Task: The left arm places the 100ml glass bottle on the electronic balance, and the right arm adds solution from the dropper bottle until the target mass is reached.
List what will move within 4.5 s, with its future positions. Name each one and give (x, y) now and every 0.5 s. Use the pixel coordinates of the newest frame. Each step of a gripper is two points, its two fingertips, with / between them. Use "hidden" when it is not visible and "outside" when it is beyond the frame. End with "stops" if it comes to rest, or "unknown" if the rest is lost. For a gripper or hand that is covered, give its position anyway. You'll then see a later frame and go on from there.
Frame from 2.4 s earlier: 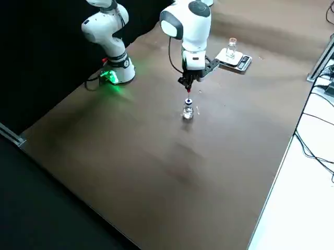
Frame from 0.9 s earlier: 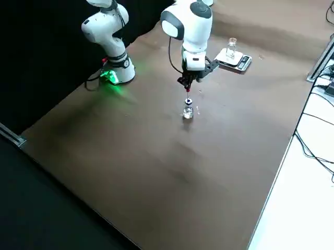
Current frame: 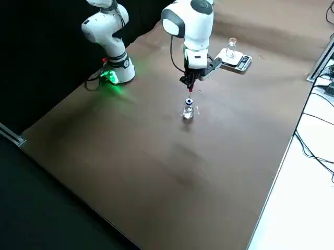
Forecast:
glass dropper with red bulb: (190, 93) (190, 93) (189, 93) (188, 94) (188, 93) (189, 94) (189, 95) (189, 96) (188, 99) (188, 102)
robot's right gripper: (190, 88)/(190, 87) (189, 88)/(190, 87) (188, 89)/(189, 88) (187, 88)/(187, 88) (187, 87)/(187, 87) (189, 87)/(189, 87) (187, 88)/(187, 88) (188, 91)/(189, 90) (184, 93)/(193, 86) (192, 74)/(202, 65)

